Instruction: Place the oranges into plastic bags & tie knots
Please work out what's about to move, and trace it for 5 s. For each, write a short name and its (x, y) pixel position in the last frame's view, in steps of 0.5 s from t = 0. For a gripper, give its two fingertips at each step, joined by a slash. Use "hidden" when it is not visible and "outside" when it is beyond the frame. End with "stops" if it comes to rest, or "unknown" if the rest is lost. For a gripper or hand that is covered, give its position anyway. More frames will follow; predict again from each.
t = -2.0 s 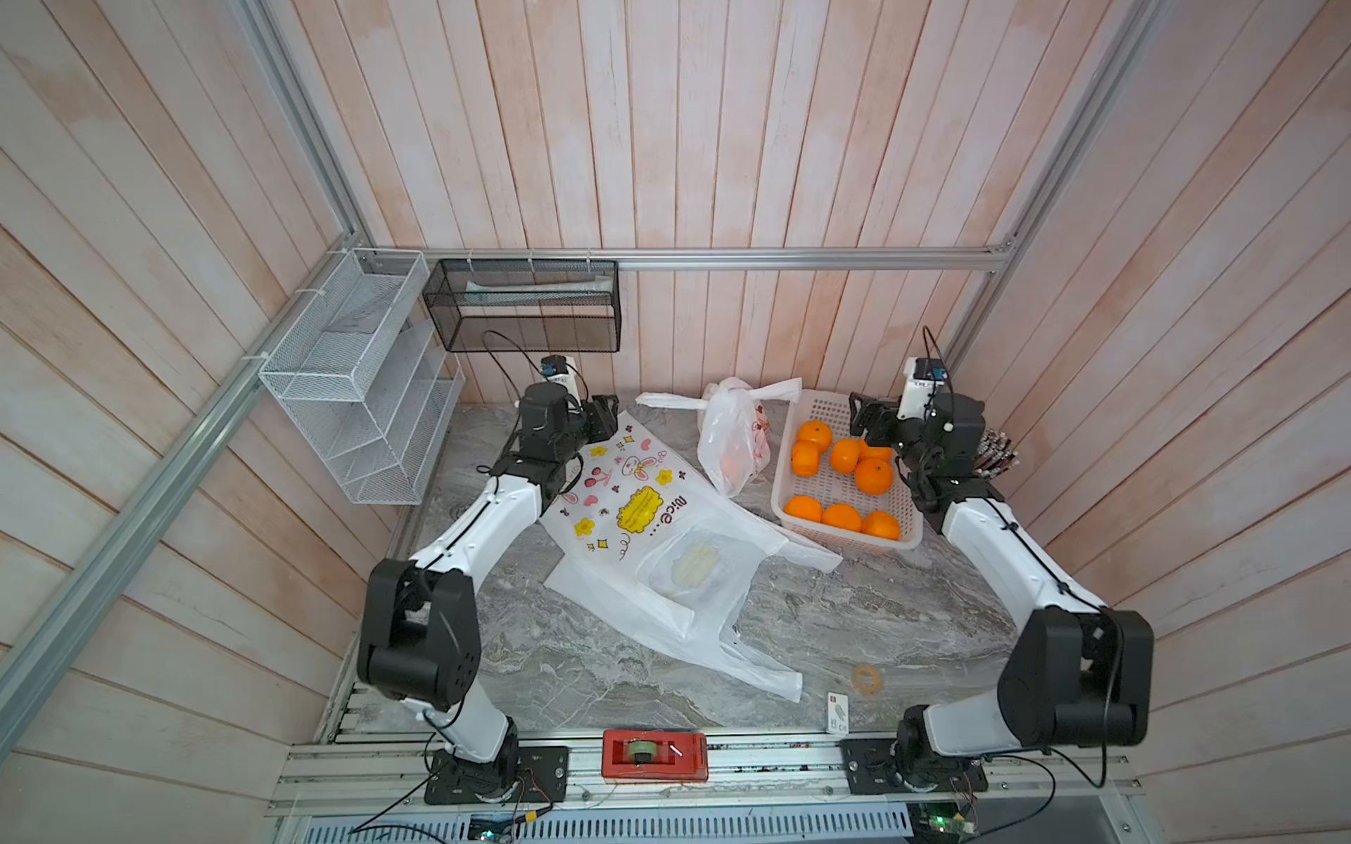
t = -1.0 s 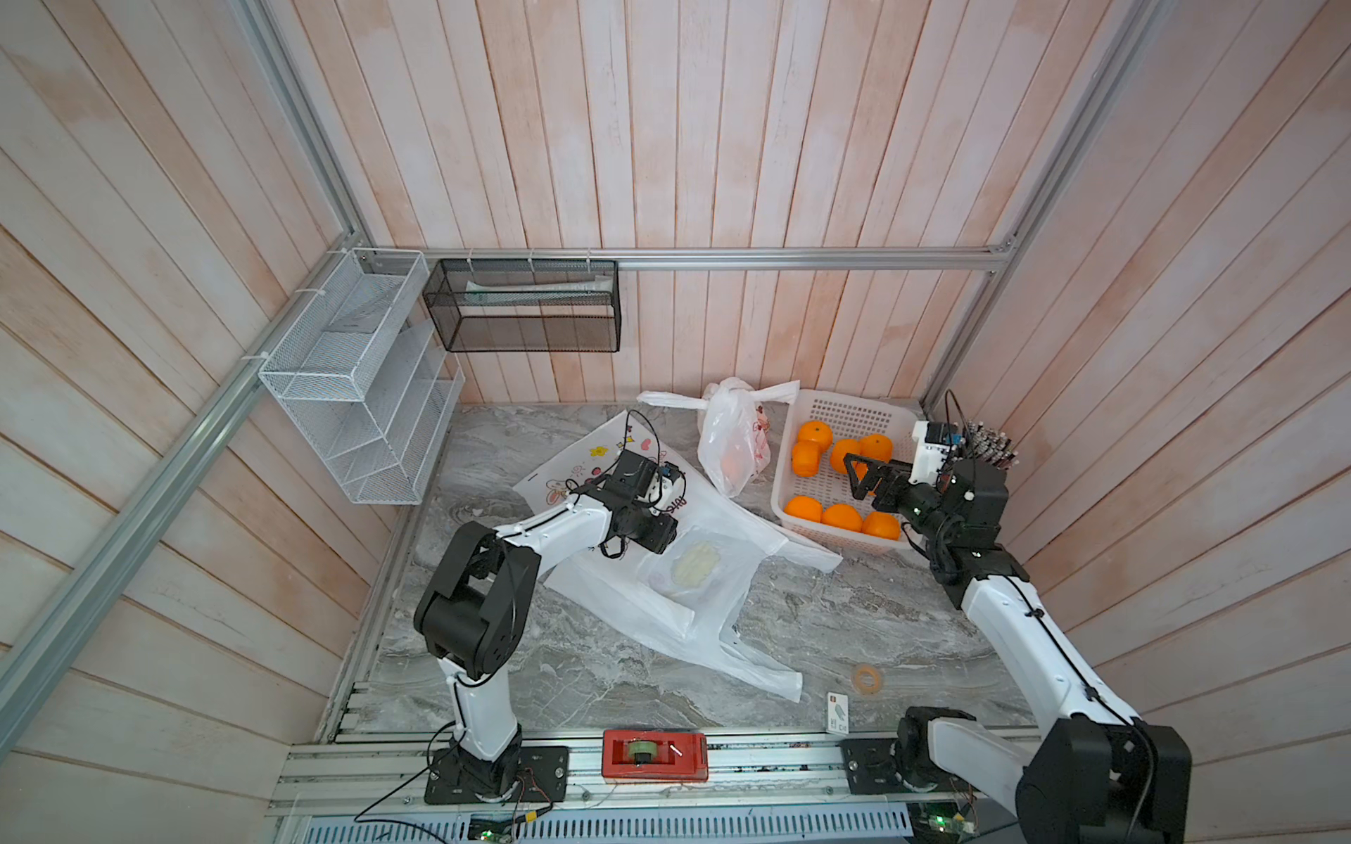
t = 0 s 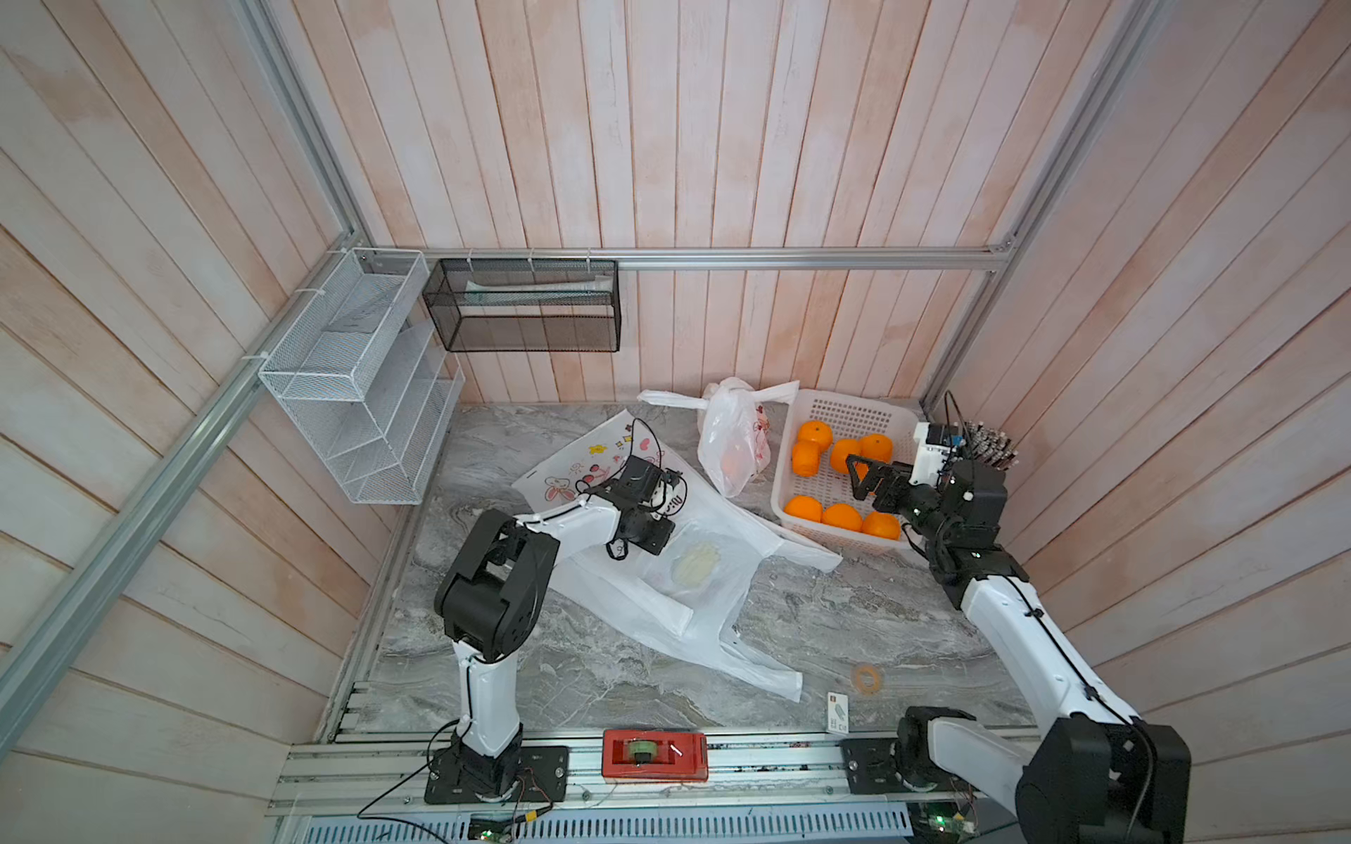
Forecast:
white plastic bag with cartoon print: (629, 509) (635, 498) (643, 489) (658, 484) (661, 487) (661, 491) (660, 496) (659, 502) (658, 507) (653, 516) (651, 524)
orange: (804, 458) (804, 458) (804, 458) (804, 458) (815, 458) (828, 458) (837, 469) (796, 486) (733, 487) hidden hidden
robot's left gripper: (660, 535)/(660, 535) (630, 469)/(630, 469) (627, 430)/(627, 430) (639, 434)/(639, 434) (646, 436)/(646, 436) (647, 437)/(647, 437) (651, 444)/(651, 444) (654, 446)/(654, 446) (663, 446)/(663, 446) (662, 449)/(662, 449) (651, 459)/(651, 459)
robot's right gripper: (850, 458)/(893, 465) (852, 456)/(896, 465) (834, 453)/(869, 464) (794, 449)/(827, 461) (793, 447)/(821, 456) (803, 453)/(821, 458) (844, 445)/(861, 451) (799, 493)/(809, 497) (699, 464)/(713, 465) (704, 462)/(721, 462) (719, 501)/(731, 502)

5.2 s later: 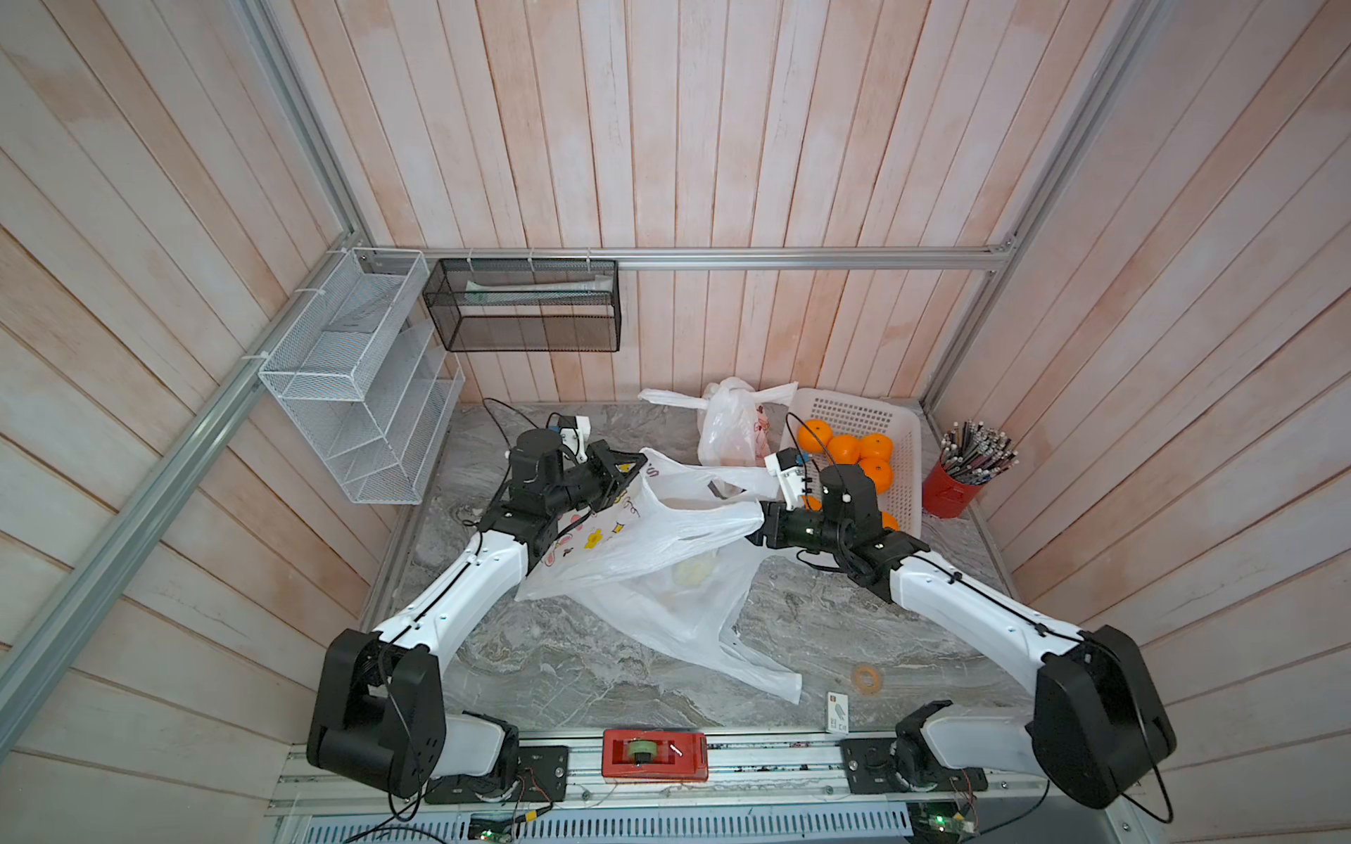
orange: (844, 449) (844, 449) (844, 449) (844, 454) (844, 454) (842, 422) (711, 445) hidden hidden hidden hidden
robot's right gripper: (725, 515)/(741, 515) (812, 475)/(843, 481) (831, 449)/(875, 452) (817, 449)/(857, 433) (827, 458)/(851, 446) (828, 416)/(857, 412) (667, 462)/(686, 452) (644, 495)/(669, 488) (651, 476)/(673, 466) (787, 417)/(829, 420) (849, 475)/(898, 483)

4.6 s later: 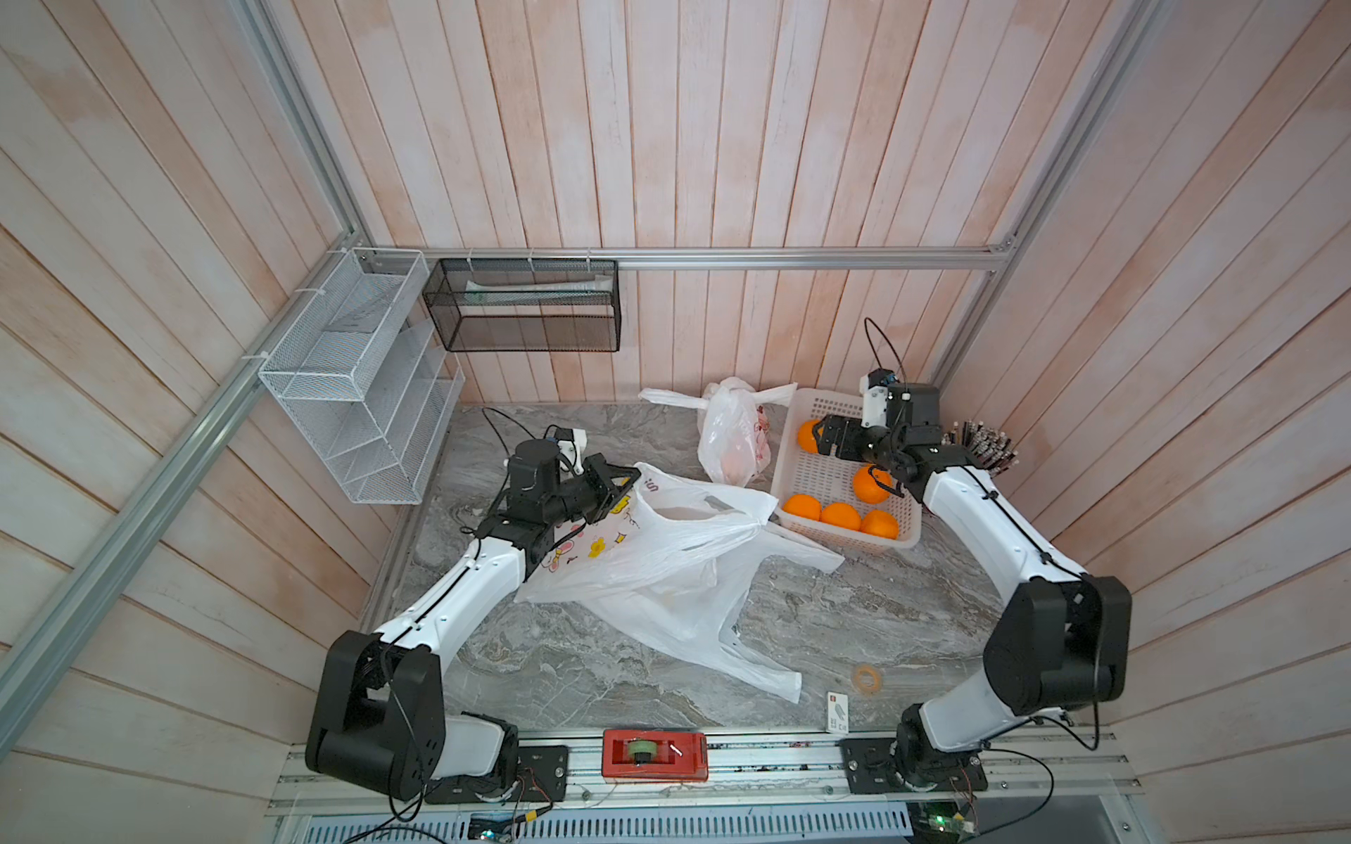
orange: (872, 483) (874, 485) (872, 485) (833, 457) (697, 490) hidden hidden hidden hidden hidden hidden
robot's right gripper: (814, 429)/(860, 436) (849, 475)/(897, 482) (854, 476)/(885, 481) (826, 424)/(855, 429) (662, 492)/(684, 486) (634, 492)/(667, 482) (694, 442)/(723, 429) (819, 463)/(864, 470) (836, 513)/(878, 512) (834, 521)/(874, 507) (832, 538)/(868, 520)

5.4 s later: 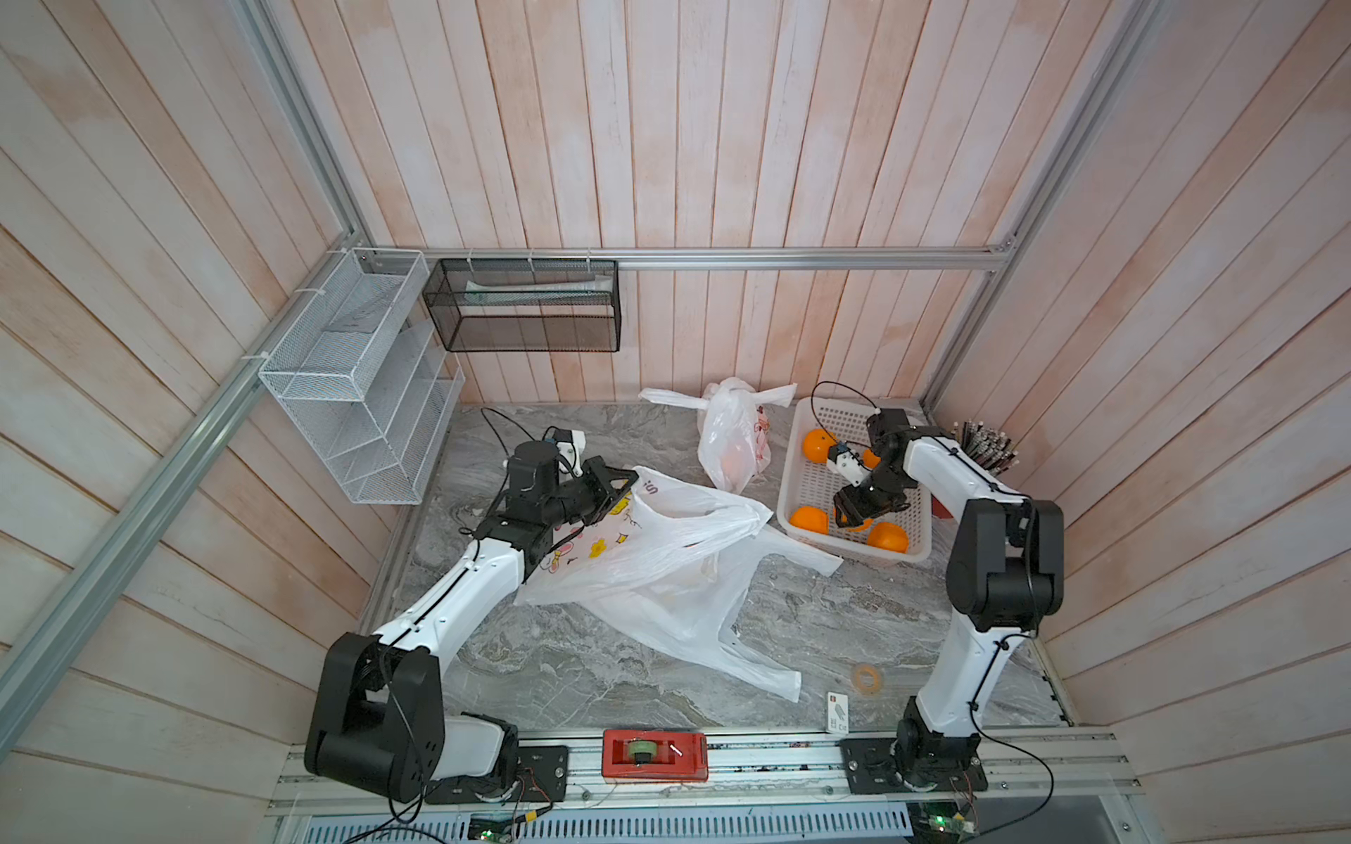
orange: (853, 511) (781, 458) (682, 499) (667, 522) (665, 526) (668, 529) (669, 533) (673, 538) (673, 538) (673, 538) hidden
robot's left gripper: (637, 476)/(637, 476) (637, 476)/(637, 476) (636, 475)/(636, 475) (622, 482)/(622, 482) (626, 484)/(626, 484) (629, 483)/(629, 483) (630, 479)/(635, 477) (686, 494)/(713, 519) (735, 588)/(752, 639) (739, 591)/(748, 632) (710, 537)/(710, 537)
robot's right gripper: (839, 524)/(864, 513) (764, 474)/(786, 456) (662, 514)/(680, 497) (628, 518)/(654, 496) (657, 498)/(679, 472) (734, 505)/(760, 509) (740, 508)/(743, 510) (749, 506)/(749, 506) (753, 506)/(754, 507) (755, 506)/(755, 506) (753, 484)/(754, 485)

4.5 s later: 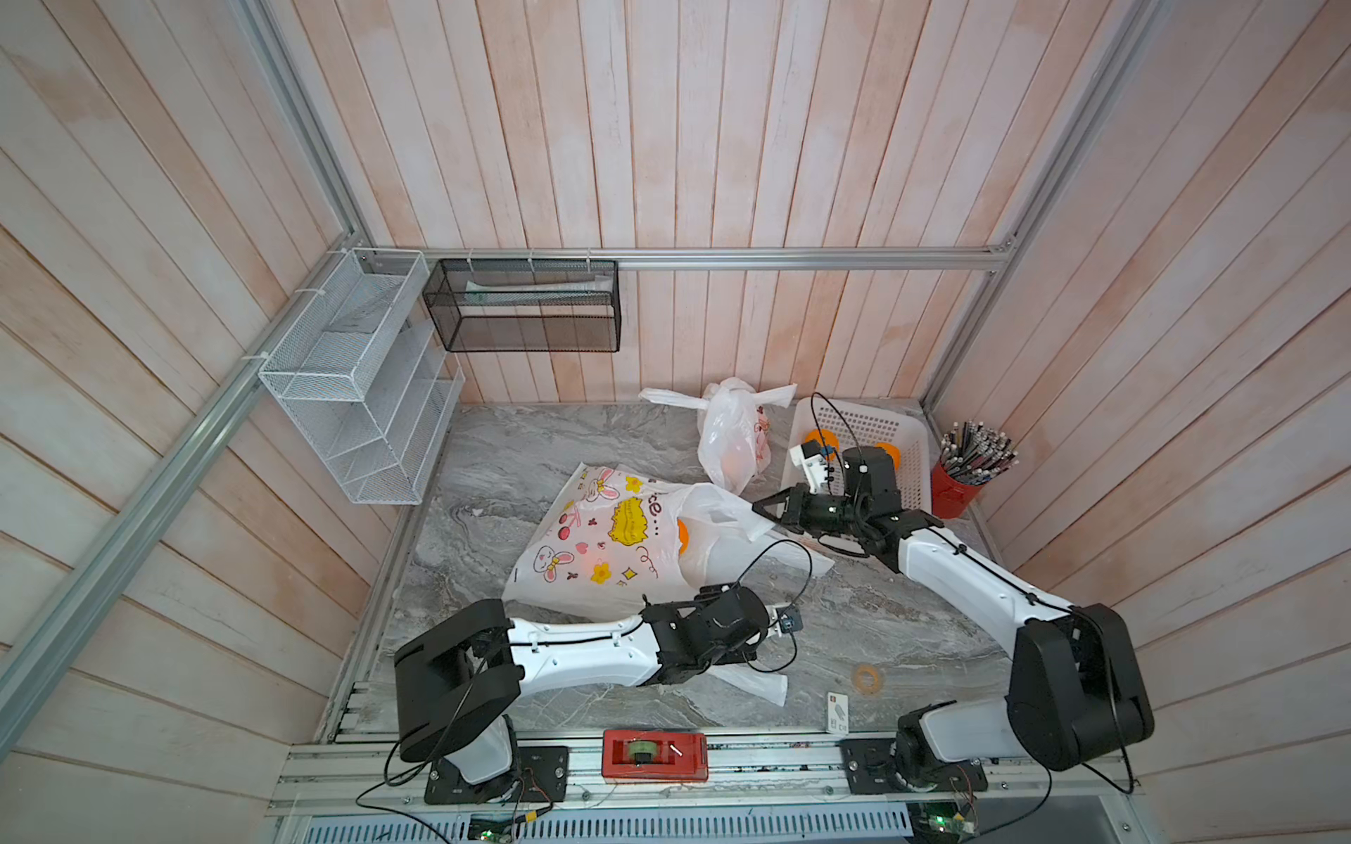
white plastic bag with cartoon print: (631, 542) (645, 533) (700, 500) (726, 541) stops
orange: (673, 538) hidden (733, 498) hidden hidden (754, 570) (749, 573) (745, 578) hidden hidden hidden
robot's left gripper: (739, 591)/(748, 632) (710, 537)/(710, 537) (639, 414)/(639, 414) (657, 442)/(657, 442) (657, 434)/(657, 434) (674, 448)/(674, 448) (682, 456)/(682, 456) (684, 453)/(684, 453) (683, 446)/(686, 454) (681, 471)/(688, 499) (682, 488)/(682, 488)
robot's right gripper: (755, 506)/(755, 506) (753, 484)/(754, 485) (791, 389)/(791, 389) (835, 409)/(840, 414) (858, 423)/(879, 397) (711, 454)/(724, 398) (679, 432)/(686, 401) (681, 454)/(683, 427) (683, 442)/(683, 441) (686, 438)/(686, 437) (698, 423)/(705, 395)

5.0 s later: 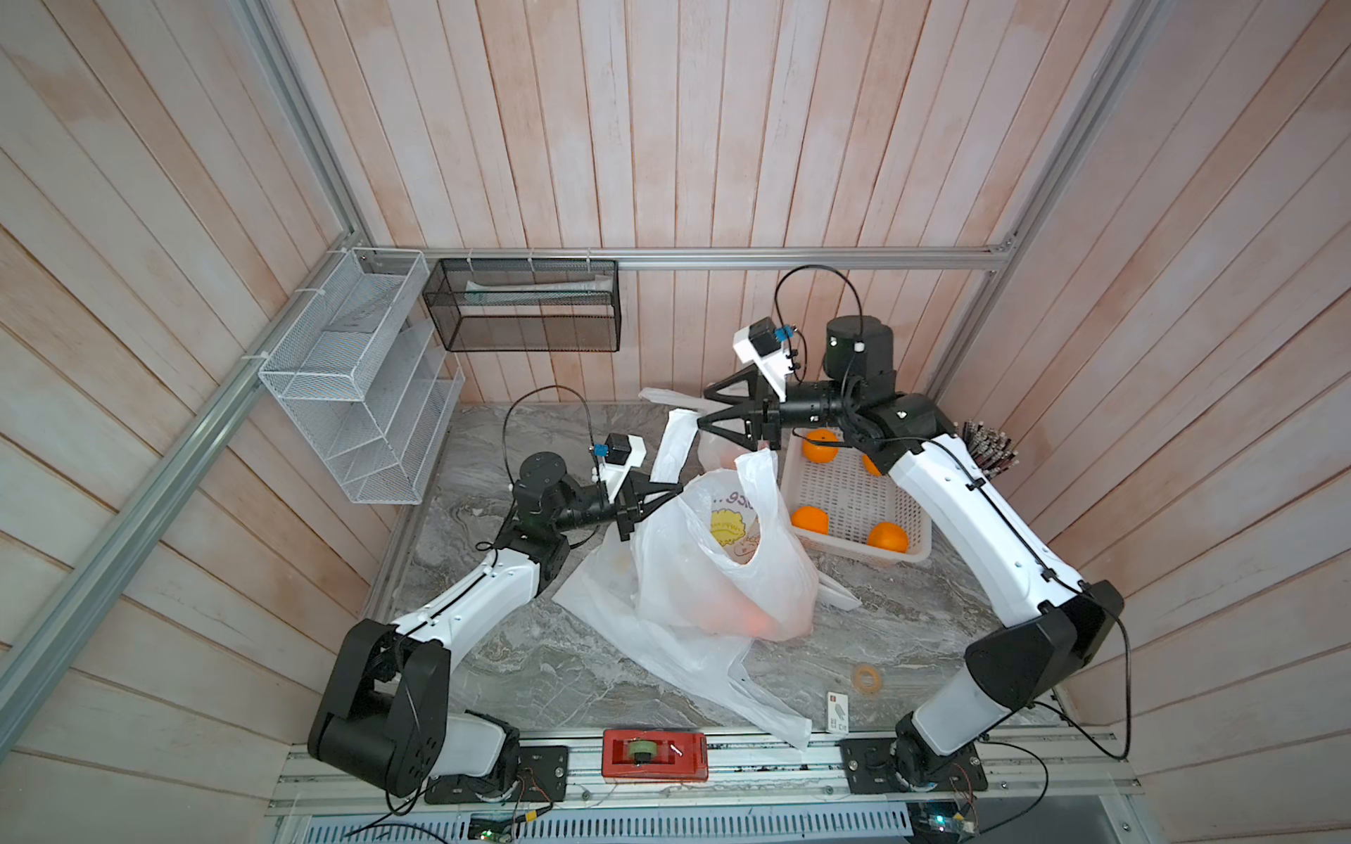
robot's left gripper: (682, 488)/(682, 488) (675, 475)/(675, 475) (674, 474)/(674, 474) (674, 474)/(674, 474) (672, 476)/(672, 476) (692, 502)/(692, 502) (720, 512)/(722, 531) (723, 514)/(723, 536) (726, 520)/(726, 520) stops
robot's right gripper: (698, 423)/(705, 395) (812, 438)/(838, 387) (797, 498)/(820, 451) (775, 491)/(787, 446) (764, 470)/(764, 468) (739, 503)/(740, 502) (725, 510)/(725, 508) (723, 519)/(723, 517) (718, 531)/(718, 529) (771, 489)/(780, 443) (735, 462)/(735, 457)

